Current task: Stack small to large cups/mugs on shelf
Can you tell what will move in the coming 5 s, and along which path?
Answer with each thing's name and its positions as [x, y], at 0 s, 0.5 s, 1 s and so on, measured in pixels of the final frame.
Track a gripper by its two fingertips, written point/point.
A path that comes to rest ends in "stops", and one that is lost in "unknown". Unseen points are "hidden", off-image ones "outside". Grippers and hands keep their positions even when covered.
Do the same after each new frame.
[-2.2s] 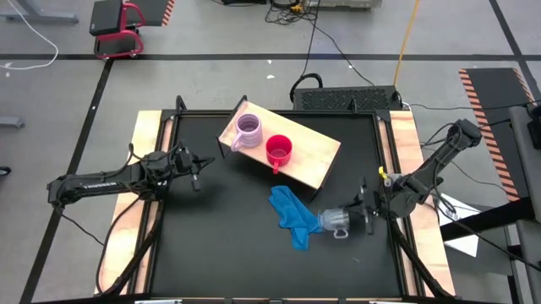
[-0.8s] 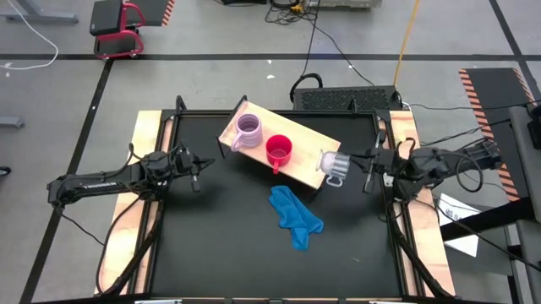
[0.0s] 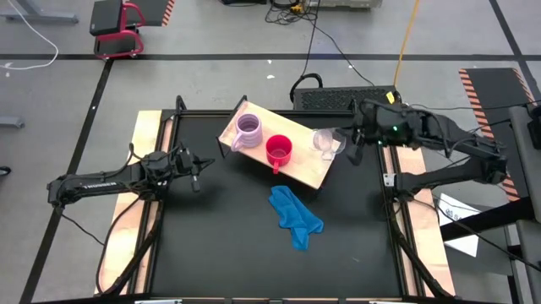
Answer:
clear glass mug: [326, 142] [320, 144] [319, 145] [316, 150] [316, 153] [315, 155] [314, 157] stops
right gripper: [331, 128]/[330, 132] [322, 131]/[322, 133] [321, 133]/[321, 136] [319, 138]/[319, 142] [318, 142]/[318, 145] [318, 144]/[317, 147] [317, 146]/[316, 149] [315, 148]/[314, 151] stops

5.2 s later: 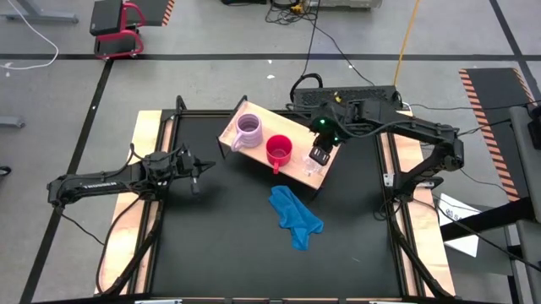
right gripper: [314, 146]/[314, 155] [314, 144]/[314, 150] [324, 151]/[324, 153] [339, 164]/[339, 166] [344, 178]/[344, 180] [350, 179]/[350, 181] [345, 174]/[345, 175] [339, 173]/[339, 175] [338, 175]/[338, 177] stops

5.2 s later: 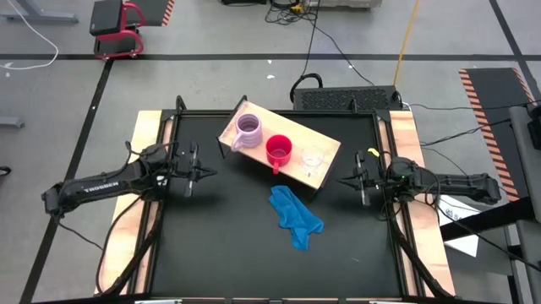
left gripper: [217, 171]/[217, 173] [212, 172]/[212, 174] [208, 177]/[208, 179] [208, 183]/[208, 185] [209, 180]/[209, 182] stops
right gripper: [336, 179]/[336, 181] [337, 185]/[337, 187] [338, 191]/[338, 193] [339, 194]/[339, 195] [338, 193]/[338, 194] [337, 187]/[337, 188] stops

